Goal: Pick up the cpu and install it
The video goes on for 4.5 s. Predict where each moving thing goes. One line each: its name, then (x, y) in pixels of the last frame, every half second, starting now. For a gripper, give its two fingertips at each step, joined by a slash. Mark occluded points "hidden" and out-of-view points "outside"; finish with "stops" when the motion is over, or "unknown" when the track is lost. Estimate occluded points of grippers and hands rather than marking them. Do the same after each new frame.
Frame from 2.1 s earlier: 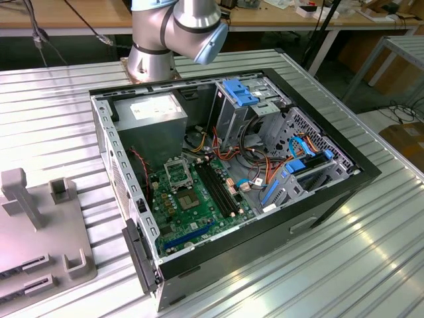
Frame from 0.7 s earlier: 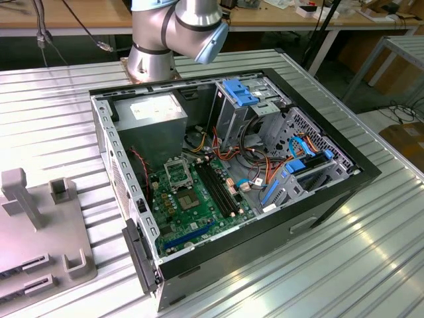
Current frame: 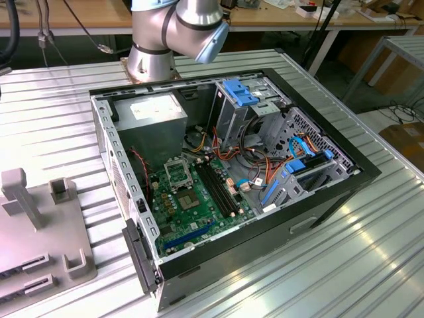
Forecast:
square silver CPU: hidden hidden hidden hidden hidden (9, 151) (20, 149) (31, 147) (42, 145) (48, 144)
gripper: outside outside outside (7, 152)/outside (18, 150)/outside (31, 148)/outside (39, 146)/(2, 153) (48, 144)/(12, 151) (60, 142)/(25, 148) (70, 140)/(35, 146)

